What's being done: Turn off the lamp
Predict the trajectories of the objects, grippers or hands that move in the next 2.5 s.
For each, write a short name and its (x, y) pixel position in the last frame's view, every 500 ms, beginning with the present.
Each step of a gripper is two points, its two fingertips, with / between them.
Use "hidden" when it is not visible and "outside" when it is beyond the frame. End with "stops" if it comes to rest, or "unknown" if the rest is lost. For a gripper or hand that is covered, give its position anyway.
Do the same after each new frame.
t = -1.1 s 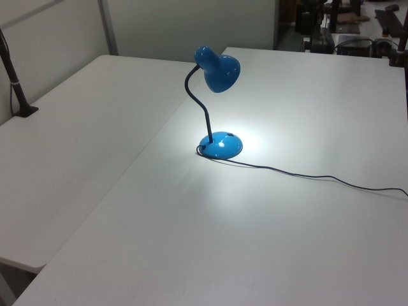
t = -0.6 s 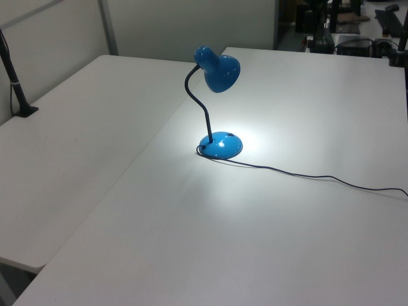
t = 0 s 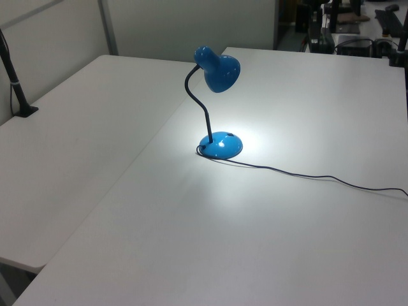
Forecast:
gripper: (315, 46)/(314, 51) (272, 88)/(272, 88) (247, 112)/(247, 112) (237, 130)/(237, 130) (233, 135)/(233, 135) (245, 122)/(245, 122)

